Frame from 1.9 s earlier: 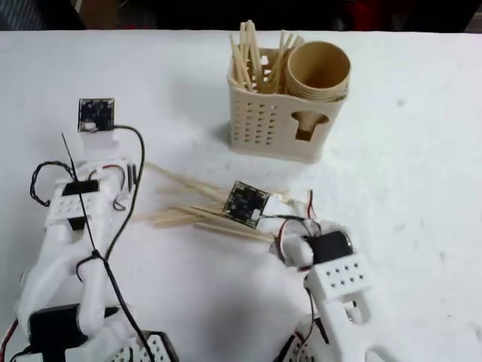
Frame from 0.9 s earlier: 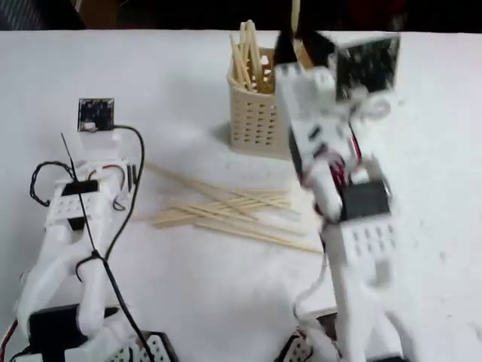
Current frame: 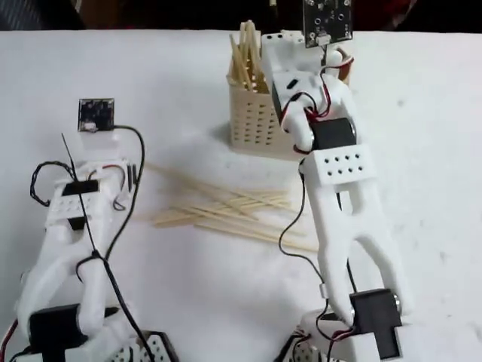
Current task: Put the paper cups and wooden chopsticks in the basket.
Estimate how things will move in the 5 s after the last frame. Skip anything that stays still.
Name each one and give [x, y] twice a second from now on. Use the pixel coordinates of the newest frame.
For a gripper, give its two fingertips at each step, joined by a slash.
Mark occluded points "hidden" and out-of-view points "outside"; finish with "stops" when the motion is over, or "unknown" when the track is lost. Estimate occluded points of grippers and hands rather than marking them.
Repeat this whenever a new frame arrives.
wooden chopstick: [276, 47] [279, 74] stops
wooden chopstick: [241, 196] [241, 196] [241, 196] [240, 196] [237, 197] [225, 194] [211, 189] [210, 188] [208, 182] [209, 173] [234, 144]
wooden chopstick: [240, 221] [240, 221] [240, 221] [238, 222] [230, 226] [227, 222] [229, 210] [226, 222] [220, 244] [217, 248] [217, 248]
wooden chopstick: [240, 223] [240, 223] [240, 223] [239, 222] [239, 217] [238, 209] [238, 202] [238, 199] [240, 194] [244, 193] [245, 192]
wooden chopstick: [261, 239] [261, 239] [261, 239] [259, 239] [250, 236] [242, 234] [237, 232] stops
right gripper: [271, 32]/[285, 30] [297, 63]/[316, 60] [265, 153]/[279, 142] [240, 224]/[248, 207] [240, 221]/[247, 207] [241, 216]/[246, 205] [242, 212]/[247, 204] [238, 217]/[245, 205] [231, 215]/[238, 200] [228, 190]/[232, 185] [244, 156]/[249, 152]

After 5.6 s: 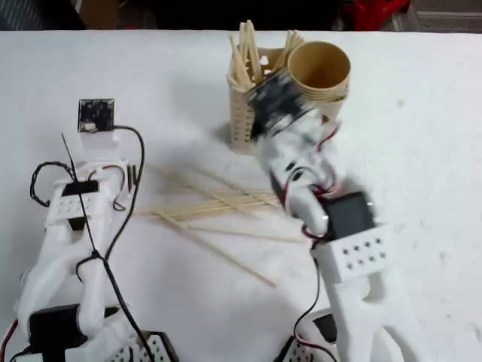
wooden chopstick: [264, 110] [261, 85] [258, 59] [253, 72] [252, 77] stops
wooden chopstick: [217, 249] [217, 249] [217, 249] [217, 249] [217, 249] [217, 249] [214, 244] [220, 205] [249, 54] [259, 54] [267, 56]
left gripper: [114, 164]/[104, 164] [114, 164]/[104, 164] [114, 164]/[104, 164] [98, 164]/[87, 164] [73, 164]/[62, 167] [68, 164]/[57, 167] stops
right gripper: [264, 116]/[270, 112] [259, 79]/[270, 75] [255, 42]/[270, 38] [252, 107]/[268, 99] [205, 210]/[216, 196] [187, 236]/[197, 221] [188, 232]/[192, 226] [203, 196]/[209, 191] [244, 60]/[253, 58] [252, 47]/[261, 45] [255, 47]/[263, 44]

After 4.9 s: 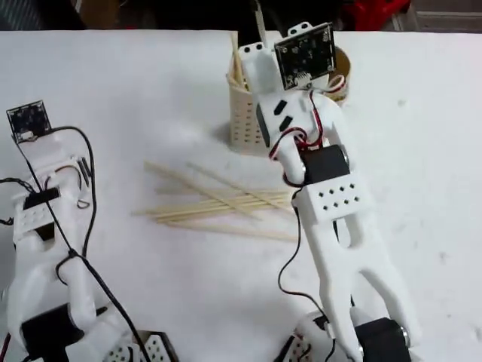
wooden chopstick: [267, 54] [268, 61] [270, 68] [271, 75] stops
wooden chopstick: [203, 192] [203, 192] [203, 192] [203, 192] [202, 196] [208, 185] [232, 125] [262, 54] [278, 45] [245, 104] [173, 162]
wooden chopstick: [222, 192] [222, 192] [222, 192] [222, 192] [218, 196] stops
left gripper: [68, 164]/[57, 167] [72, 166]/[61, 169] [76, 168]/[65, 171] [80, 170]/[69, 173] stops
right gripper: [259, 36]/[267, 34] [237, 90]/[246, 84] [215, 144]/[224, 135] [193, 198]/[203, 186] [186, 194]/[192, 186] [191, 178]/[195, 172] [221, 122]/[227, 118] [258, 56]/[267, 53] [272, 32]/[281, 30] [273, 32]/[282, 31] [242, 125]/[258, 118]

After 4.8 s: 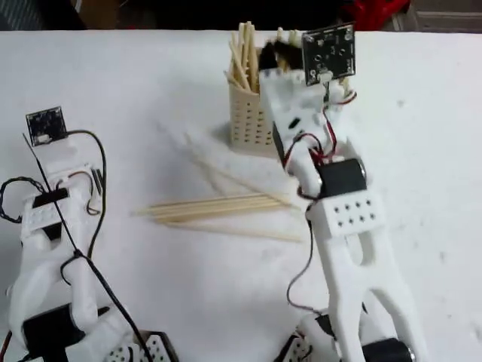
wooden chopstick: [205, 166] [174, 162] stops
wooden chopstick: [250, 187] [251, 186] [251, 186] [251, 189] [257, 172] [246, 59] [255, 41] [252, 60] [250, 78] [249, 92] [249, 92]
left gripper: [80, 170]/[69, 173] [79, 171]/[69, 173] [78, 171]/[68, 173] [78, 171]/[68, 173] [78, 171]/[68, 173] [78, 171]/[68, 173] [78, 171]/[68, 173] [95, 156]/[83, 157] [112, 140]/[98, 141] [131, 131]/[115, 131] [160, 147]/[139, 145]
right gripper: [269, 42]/[277, 41] [236, 147]/[248, 137] [224, 183]/[233, 169] [231, 179]/[236, 173] [236, 160]/[240, 155] [240, 65]/[249, 63] [247, 23]/[256, 23] [269, 94]/[278, 92] [291, 165]/[300, 162] [309, 224]/[318, 221] [310, 238]/[318, 234]

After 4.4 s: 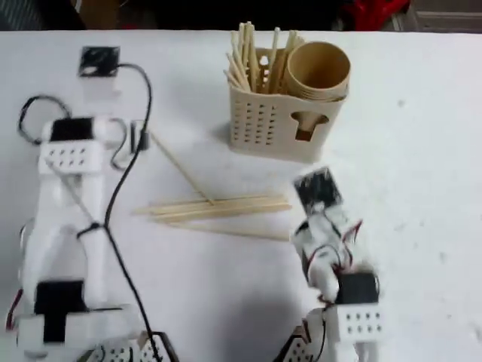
wooden chopstick: [175, 162] [177, 163] [171, 167] [179, 142] [224, 68] [254, 38] [255, 55] [251, 73] [249, 83] stops
left gripper: [125, 128]/[110, 128] [154, 144]/[134, 142] [168, 153]/[152, 152] [182, 127]/[175, 126] [227, 62]/[221, 60] [258, 33]/[251, 30] [262, 38]/[251, 33] [244, 67]/[226, 58] [193, 130]/[176, 119] [212, 200]/[201, 187] [226, 203]/[217, 189]
right gripper: [309, 222]/[318, 218] [310, 235]/[318, 231] [312, 243]/[320, 240] [314, 244]/[323, 241] stops

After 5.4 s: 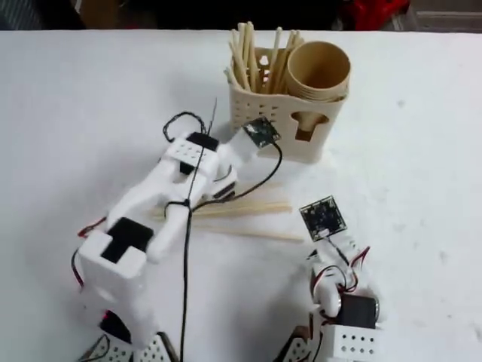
wooden chopstick: [216, 197] [214, 193] [205, 196] [227, 129] [246, 52] [264, 41] [272, 60] [276, 76] stops
left gripper: [226, 202]/[219, 189] [225, 193]/[221, 187] [218, 195]/[215, 189] [230, 133]/[225, 128] [243, 62]/[237, 58] [268, 41]/[259, 37] [274, 55]/[257, 47] [239, 129]/[226, 117] [231, 193]/[223, 180] [228, 202]/[224, 193] [222, 203]/[218, 197]

